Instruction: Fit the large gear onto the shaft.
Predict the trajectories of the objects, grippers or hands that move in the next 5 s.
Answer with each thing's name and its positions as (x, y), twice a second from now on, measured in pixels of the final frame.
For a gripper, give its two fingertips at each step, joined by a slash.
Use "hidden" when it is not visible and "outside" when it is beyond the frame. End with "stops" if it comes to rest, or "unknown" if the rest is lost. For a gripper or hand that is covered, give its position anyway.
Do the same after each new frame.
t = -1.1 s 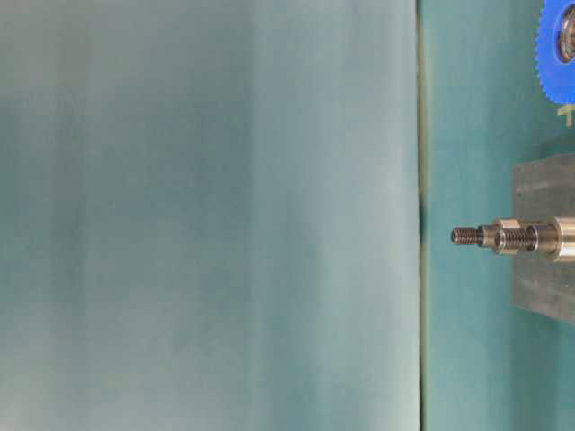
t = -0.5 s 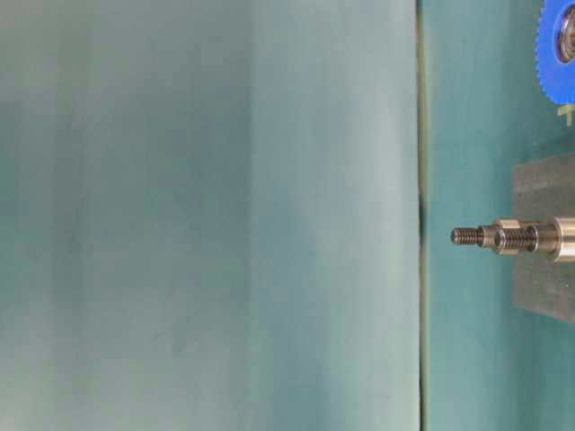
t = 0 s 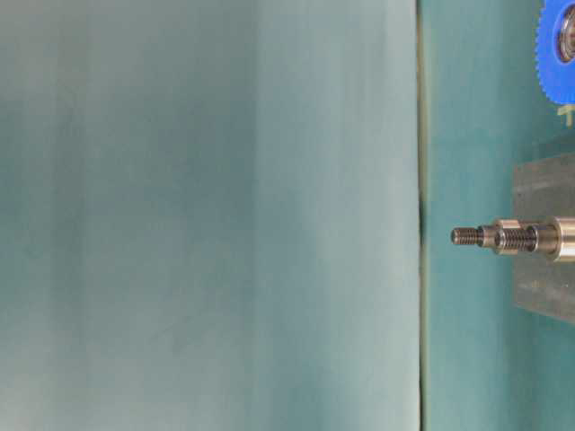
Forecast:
large blue gear: (573, 36) (573, 36) (573, 36) (573, 36) (573, 36) (566, 43) (528, 84) (488, 133) (446, 211) (444, 232) (451, 237)
black robot gripper: outside (496, 6)/(463, 11) (563, 31)/(547, 27) (573, 30)/(562, 27) (573, 30)/(566, 28) (565, 38)/(560, 36) (519, 80)/(509, 78) (475, 129)/(462, 125) (435, 207)/(427, 194) (435, 228)/(428, 212) (442, 233)/(434, 217)

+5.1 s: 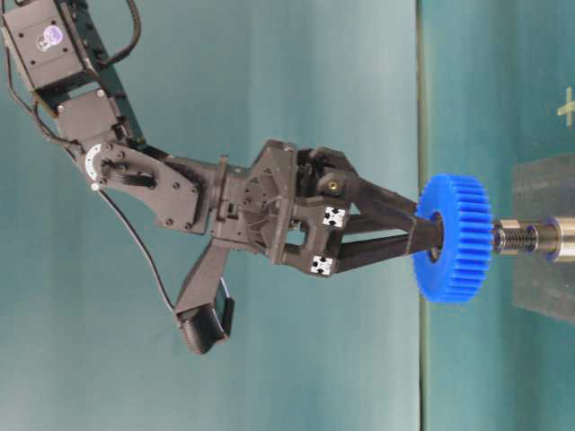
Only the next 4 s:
large blue gear: (453, 238) (457, 238) (461, 237) (480, 237) stops
black robot gripper: (443, 234)/(435, 218) (446, 234)/(435, 216) (448, 234)/(436, 215) (464, 226)/(441, 202) (472, 209)/(453, 189) (422, 190)/(406, 171) (382, 160)/(371, 147) (372, 112)/(366, 108) (375, 84)/(368, 79)

